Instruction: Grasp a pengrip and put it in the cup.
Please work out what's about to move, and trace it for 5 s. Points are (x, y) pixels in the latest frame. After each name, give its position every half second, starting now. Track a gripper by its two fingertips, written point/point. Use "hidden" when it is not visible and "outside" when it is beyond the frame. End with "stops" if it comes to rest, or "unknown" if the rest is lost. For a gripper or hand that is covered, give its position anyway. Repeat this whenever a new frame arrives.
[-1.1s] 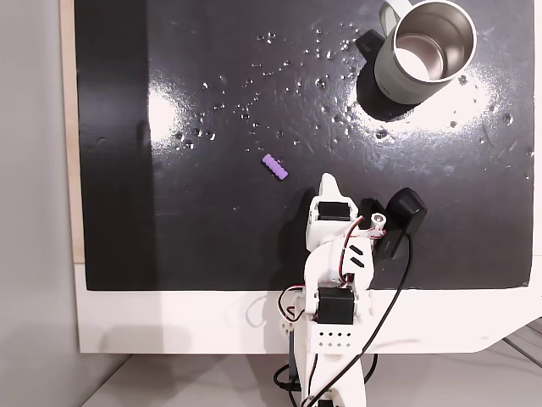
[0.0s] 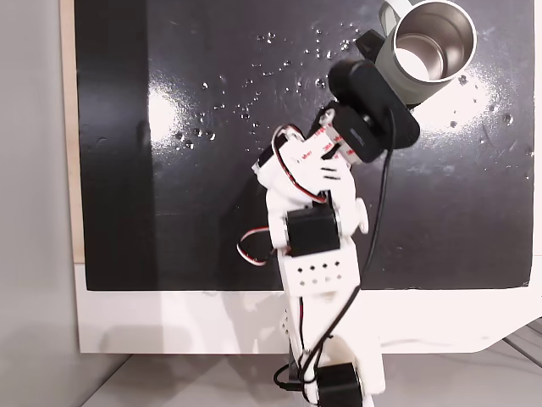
gripper: (295, 144)/(293, 143) (284, 178)/(253, 175) (300, 177)/(268, 183) (302, 168)/(272, 173) (297, 168)/(269, 173) (295, 169)/(289, 171) (297, 160)/(296, 160) (316, 102)/(315, 102) (420, 54)/(419, 53) (437, 49)/(436, 48) (449, 52)/(441, 42)

